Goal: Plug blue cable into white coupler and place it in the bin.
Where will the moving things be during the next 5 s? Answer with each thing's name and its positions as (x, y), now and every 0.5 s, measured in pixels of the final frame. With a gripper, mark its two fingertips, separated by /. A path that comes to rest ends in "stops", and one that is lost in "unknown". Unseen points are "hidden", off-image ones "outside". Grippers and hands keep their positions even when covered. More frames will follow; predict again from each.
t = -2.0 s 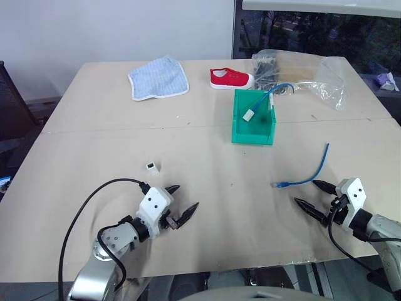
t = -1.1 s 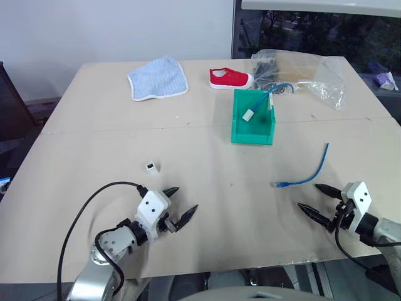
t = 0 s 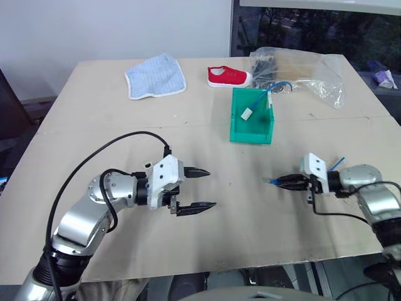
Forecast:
blue cable: (308, 180) (266, 171) (266, 170) (266, 170) (288, 135) (288, 149) (283, 147) (289, 144) (297, 142) stops
left gripper: (211, 174)/(217, 203) (204, 168)/(211, 197) (225, 166)/(229, 191) (234, 172)/(236, 180) (254, 152)/(254, 156) (252, 162)/(253, 165) (248, 161)/(253, 171) (197, 163)/(214, 172) (140, 167)/(168, 167) (138, 166)/(168, 164) (144, 160)/(169, 163)
right gripper: (276, 180)/(276, 185) (237, 171)/(238, 183) (272, 169)/(266, 195) (283, 167)/(272, 193) (266, 171)/(259, 187) (255, 152)/(251, 159) (253, 153)/(250, 156) (259, 149)/(256, 152) (266, 146)/(264, 149) stops

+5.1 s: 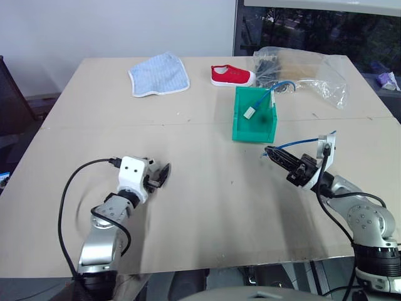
blue cable: (297, 142) (297, 142) (298, 141) (298, 141) (296, 140) (286, 136) (281, 143) (278, 144) (273, 143) (271, 138) (277, 102)
white coupler: (152, 168) (151, 167) (149, 166) (150, 165) (179, 166) (243, 182) (246, 182) (245, 183) (242, 184) (239, 179) (249, 141)
left gripper: (146, 158)/(170, 163) (146, 159)/(166, 163) (144, 162)/(160, 164) (146, 165)/(158, 164) (175, 167)/(183, 169) (243, 179)/(244, 188) (246, 180)/(246, 189) (246, 180)/(246, 189) (243, 179)/(244, 191) (240, 167)/(244, 196) (226, 127)/(241, 148)
right gripper: (266, 147)/(264, 149) (266, 146)/(265, 148) (267, 146)/(265, 148) (267, 146)/(265, 148) (263, 149)/(261, 152) (248, 159)/(246, 165) (246, 172)/(246, 178) (244, 173)/(244, 180) (241, 173)/(241, 180) (239, 165)/(237, 170) (252, 123)/(251, 127)

